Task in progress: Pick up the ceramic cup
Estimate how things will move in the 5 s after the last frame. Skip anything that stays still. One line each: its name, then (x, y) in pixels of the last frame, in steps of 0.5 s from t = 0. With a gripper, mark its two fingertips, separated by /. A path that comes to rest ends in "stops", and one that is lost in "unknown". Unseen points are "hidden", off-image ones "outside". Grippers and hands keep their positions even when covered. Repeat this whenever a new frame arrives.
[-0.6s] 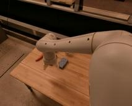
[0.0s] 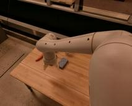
robot's right gripper: (46, 70)/(59, 68) (46, 70)/(59, 68) (46, 70)/(59, 68) (46, 70)/(59, 68) (46, 70)/(59, 68) (46, 70)/(59, 68) (48, 65)/(61, 63) (52, 60)/(65, 60) (61, 54)/(73, 57) (67, 53)/(79, 56) (67, 52)/(79, 54)

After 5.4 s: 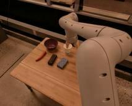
white ceramic cup: (68, 49) (68, 49) (68, 49) (68, 49) (68, 49) (68, 49) (68, 49) (68, 48) (70, 47) (72, 44) (73, 40)
robot's right gripper: (68, 49)/(79, 50) (71, 47)/(82, 48) (70, 47)/(81, 49) (71, 46)/(81, 48) (71, 43)/(81, 46) (68, 45)/(78, 47) (69, 47)/(79, 50) (70, 50)/(74, 51) (74, 47)/(74, 47) (76, 44)/(77, 44) (77, 41)/(78, 41)

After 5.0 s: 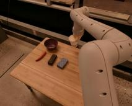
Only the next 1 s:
white ceramic cup: (73, 40) (71, 41) (71, 43)
robot's right gripper: (77, 41)/(78, 41) (75, 42)/(76, 42) (75, 43)/(76, 43)

